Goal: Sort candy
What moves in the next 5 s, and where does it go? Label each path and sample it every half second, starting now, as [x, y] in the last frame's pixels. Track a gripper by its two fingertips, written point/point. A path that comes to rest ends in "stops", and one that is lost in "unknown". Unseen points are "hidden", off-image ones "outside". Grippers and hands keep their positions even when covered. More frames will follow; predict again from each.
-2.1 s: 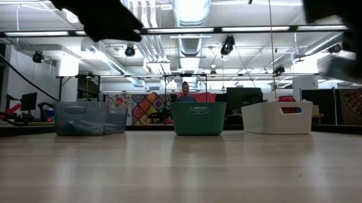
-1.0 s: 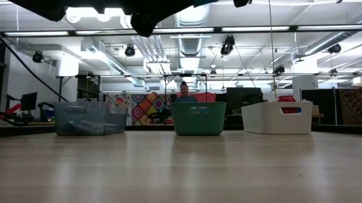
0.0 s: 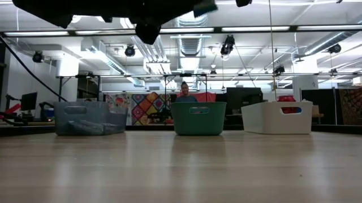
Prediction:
white and blue candy packet: [204, 3] [140, 54] [99, 96] [94, 119] [94, 123] stops
white and blue candy packet: hidden hidden hidden hidden hidden hidden hidden hidden hidden [361, 142] [238, 52]
robot's left gripper: outside [145, 56]/[145, 56] [91, 97]/[91, 97] [89, 100]/[93, 102] [107, 87]/[109, 87] [98, 20]/[94, 15] [110, 7]/[107, 2] outside [114, 2]/outside [124, 14]/[121, 9] [160, 20]/[161, 14]
robot's right gripper: outside outside/[212, 8] [208, 4]/[214, 16] [206, 12]/[213, 22] [197, 40]/[203, 46] [225, 22]/[225, 42] outside/[344, 62] outside outside outside [251, 60]/[251, 60]

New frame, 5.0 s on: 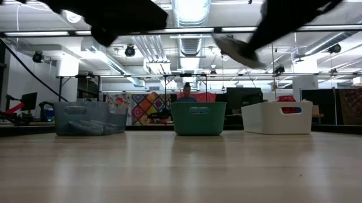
white and blue candy packet: [238, 52] [200, 31] [203, 140] [203, 140] [203, 140] [205, 140] [195, 123] [142, 72] [102, 96] [100, 106] [99, 116]
robot's left gripper: [160, 20]/[161, 14] [176, 29]/[182, 16] [178, 33]/[185, 21] [180, 56]/[181, 46] [199, 106]/[206, 102] [191, 140]/[199, 142] [193, 130]/[193, 130] [137, 67]/[137, 67] [97, 94]/[98, 94] [96, 96]/[99, 95] [107, 75]/[111, 73]
robot's right gripper: [251, 60]/[251, 60] [210, 31]/[210, 31] [203, 30]/[203, 30] [213, 97]/[213, 97] [203, 82]/[203, 82] [202, 81]/[202, 81] [192, 36]/[192, 37] outside [203, 6]/[203, 6] [203, 8]/[203, 8] [207, 17]/[207, 17]

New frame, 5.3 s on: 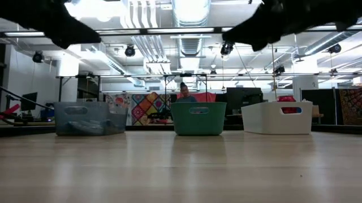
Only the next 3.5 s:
robot's left gripper: [102, 41]/[101, 38] [82, 35]/[81, 34] [89, 52]/[89, 52] [91, 70]/[91, 70] [91, 75]/[91, 75] stops
robot's right gripper: [220, 35]/[220, 35] [251, 45]/[251, 45] [274, 55]/[274, 55] [283, 68]/[283, 68] [283, 72]/[283, 72] stops

